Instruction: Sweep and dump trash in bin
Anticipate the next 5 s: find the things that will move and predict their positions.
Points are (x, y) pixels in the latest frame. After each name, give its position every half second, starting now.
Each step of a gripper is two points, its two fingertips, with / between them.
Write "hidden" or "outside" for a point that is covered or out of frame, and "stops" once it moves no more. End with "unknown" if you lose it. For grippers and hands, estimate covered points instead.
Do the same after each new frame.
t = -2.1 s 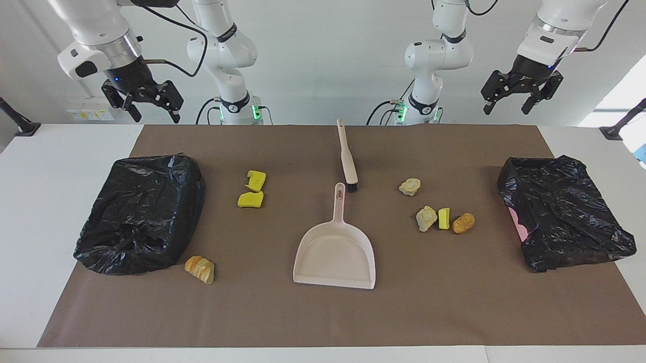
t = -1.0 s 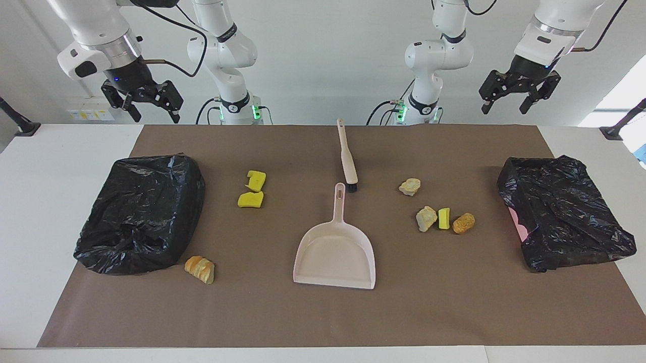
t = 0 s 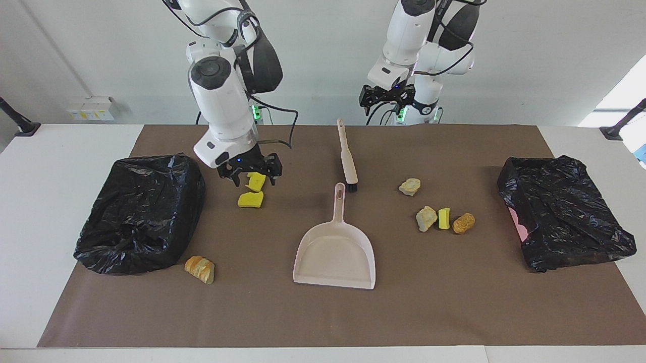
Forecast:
pink dustpan: (335, 250) (335, 250) (335, 250) (335, 250) (335, 249) (336, 250) (338, 252) (325, 221) (322, 205) (332, 203) (332, 203)
beige hand brush: (347, 157) (347, 157) (347, 157) (347, 157) (349, 157) (376, 156) (412, 155) (481, 185) (499, 204) (475, 214) (472, 212)
robot's left gripper: (370, 114)/(398, 113) (341, 126)/(366, 126) (331, 138)/(354, 136) (339, 138)/(346, 138) (343, 137)/(350, 137) (366, 127)/(373, 127) (425, 138)/(432, 137) (473, 160)/(482, 159) (484, 179)/(493, 178) (466, 184)/(474, 184) (425, 173)/(433, 174)
robot's right gripper: (237, 183)/(270, 182) (288, 199)/(318, 200) (319, 212)/(348, 212) (325, 212)/(347, 212) (329, 214)/(338, 214) (329, 214)/(338, 214) (314, 213)/(323, 210) (292, 196)/(299, 190) (287, 196)/(289, 188) (297, 199)/(298, 192) (297, 201)/(299, 193)

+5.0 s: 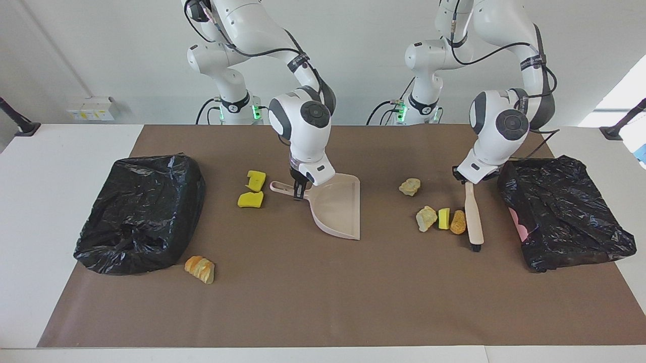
pink dustpan: (332, 203) (334, 204) (334, 204) (334, 204) (334, 200) (333, 198) (333, 198) (334, 198) (325, 200) (273, 190) (234, 188)
beige hand brush: (472, 212) (387, 189) (376, 177) (415, 162) (415, 162) (399, 171) (371, 171) (354, 169) (368, 162) (351, 148) (344, 154)
small pale bread piece: (410, 187) (409, 185) (409, 185) (409, 185) (408, 185) (391, 191) (363, 192) (341, 190) (343, 189) (295, 178) (259, 175)
long striped bread piece: (426, 218) (369, 220) (347, 221) (346, 221) (345, 216) (344, 213) (344, 213) (344, 213) (334, 216) (284, 209) (245, 207)
yellow sponge piece: (444, 218) (359, 200) (334, 195) (333, 195) (331, 191) (329, 189) (329, 189) (319, 192) (314, 193) (264, 181) (226, 179)
brown nugget: (458, 222) (372, 203) (353, 201) (352, 201) (351, 196) (350, 194) (346, 194) (330, 195) (329, 193) (279, 182) (243, 180)
robot's left gripper: (425, 173)/(432, 174) (384, 165)/(391, 166) (372, 153)/(379, 154) (409, 131)/(416, 129) (398, 139)/(405, 138) (367, 149)/(373, 149) (346, 145)/(352, 146) (352, 142)/(359, 142) (368, 124)/(376, 124) (343, 126)/(350, 126) (336, 133)/(343, 133)
robot's right gripper: (297, 201)/(299, 193) (299, 202)/(300, 194) (299, 202)/(300, 195) (299, 202)/(299, 195) (298, 201)/(298, 193) (297, 198)/(297, 191) (298, 199)/(298, 191) (296, 199)/(297, 192) (274, 193)/(276, 185) (231, 189)/(232, 180) (169, 186)/(172, 176)

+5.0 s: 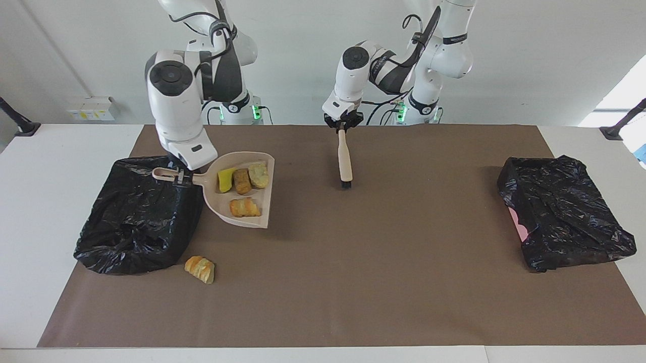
pink dustpan: (234, 188) (186, 186) (147, 186) (122, 182) (96, 167) (76, 155) (73, 152) (108, 162) (170, 180) (194, 200) (221, 211)
small pale bread piece: (258, 175) (215, 175) (179, 177) (162, 179) (170, 183) (175, 185) (175, 185) hidden hidden hidden hidden
long striped bread piece: (244, 207) (198, 207) (161, 206) (144, 206) (150, 208) stops
yellow sponge piece: (226, 179) (180, 178) (144, 178) (125, 175) (117, 165) (121, 165) (125, 187) (123, 201) stops
brown nugget: (242, 180) (197, 181) (161, 181) (145, 182) (153, 182) (157, 183) (157, 183) hidden hidden (157, 183) (157, 183)
robot's left gripper: (336, 133)/(343, 133) (334, 136)/(343, 135) (337, 144)/(360, 140) (373, 165)/(396, 159) (417, 167)/(441, 164) (448, 161)/(474, 160) (468, 139)/(499, 138) (483, 116)/(515, 115) (479, 116)/(512, 116) (480, 118)/(513, 117) (485, 120)/(519, 120)
robot's right gripper: (168, 186)/(171, 176) (69, 181)/(73, 172) (70, 176)/(74, 167) (53, 162)/(57, 153) (33, 140)/(38, 132) (16, 132)/(20, 123) (16, 128)/(21, 119) (74, 145)/(79, 137) (125, 160)/(133, 153) (169, 179)/(178, 173) (232, 190)/(243, 186)

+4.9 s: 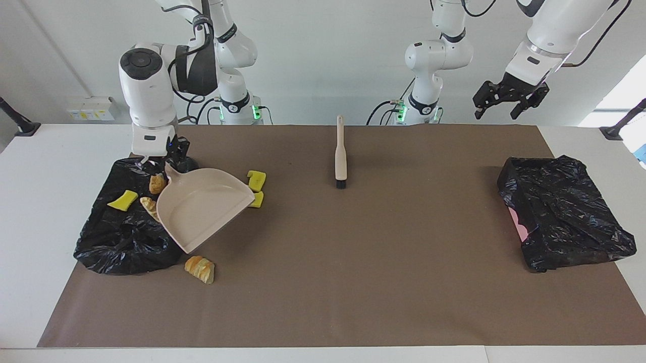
pink dustpan: (200, 205) (275, 227) (293, 229) (327, 246) (333, 249) stops
robot's right gripper: (214, 188)/(224, 183) (275, 189)/(285, 188) (308, 196)/(317, 196) (326, 209)/(335, 209) (323, 212)/(345, 212) (317, 200)/(346, 201) (314, 167)/(342, 168) (323, 145)/(349, 146) (327, 137)/(351, 139) (328, 137)/(349, 139) (332, 138)/(345, 138)

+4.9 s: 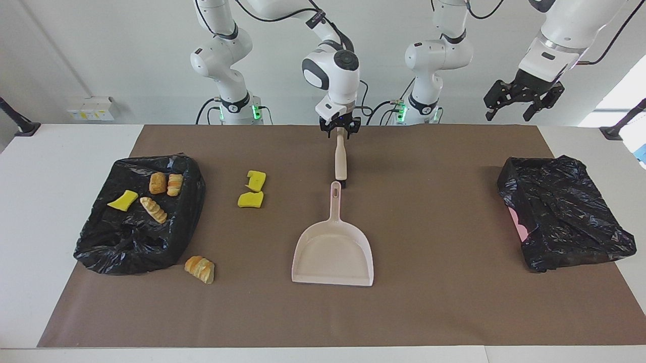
beige hand brush: (341, 155) (338, 155) (336, 153) (315, 155) (284, 163) (251, 183) (213, 217) (191, 243) (202, 246) (232, 224) (239, 196)
striped croissant piece: (200, 268) (200, 268) (200, 268) (200, 268) (200, 268) (200, 268) (200, 268) (201, 268) (210, 267) (247, 246) (268, 232)
robot's left gripper: (491, 118)/(526, 118) (491, 118)/(526, 118) (491, 118)/(526, 118) (492, 119)/(527, 119) (467, 134)/(502, 135) (414, 154)/(446, 153) (369, 174)/(400, 173) (333, 195)/(362, 194) (322, 202)/(349, 202) (331, 203)/(340, 203) (351, 198)/(360, 200)
robot's right gripper: (330, 137)/(347, 138) (335, 138)/(341, 139) (335, 137)/(342, 137) (318, 136)/(325, 137) (283, 142)/(289, 145) (238, 171)/(246, 173) (193, 203)/(201, 205) (189, 218)/(198, 220) (213, 214)/(221, 214) (229, 191)/(236, 188) (223, 165)/(230, 162)

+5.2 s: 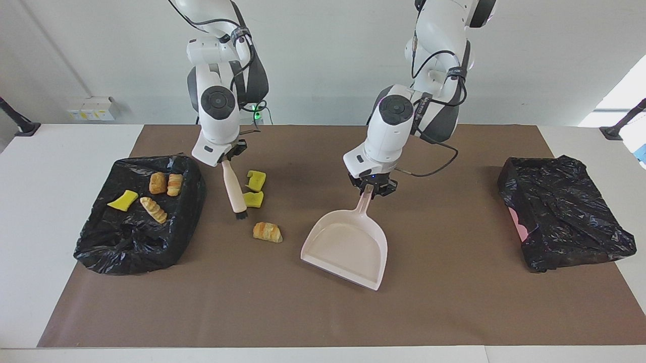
pink dustpan: (348, 243) (358, 229) (362, 206) (355, 199) (350, 200) stops
beige hand brush: (233, 187) (235, 178) (239, 163) (256, 174) (281, 185) (275, 192) (261, 205) (252, 226) (303, 214) (331, 199) (333, 192)
yellow sponge piece: (255, 180) (255, 180) (255, 180) (268, 193) (292, 207) (294, 208) (295, 208) (295, 208) (309, 199) (325, 185) (329, 186)
yellow sponge piece: (250, 200) (250, 200) (250, 200) (258, 210) (275, 226) (280, 227) (286, 228) (287, 228) (320, 212) (351, 201) (355, 200)
striped croissant piece: (268, 232) (268, 232) (268, 232) (268, 233) (273, 246) (273, 246) (273, 246) (273, 246) (321, 236) (348, 225) (350, 223)
robot's left gripper: (365, 193)/(374, 197) (400, 181)/(407, 189) (403, 178)/(408, 186) (395, 175)/(399, 183) (387, 175)/(392, 182) stops
robot's right gripper: (221, 160)/(229, 158) (235, 146)/(242, 147) (255, 141)/(261, 143) (268, 154)/(274, 156) (291, 161)/(298, 163) (296, 161)/(304, 162) (249, 182)/(257, 181) (238, 200)/(246, 199) (287, 190)/(294, 188) (320, 176)/(327, 173) (321, 166)/(328, 164)

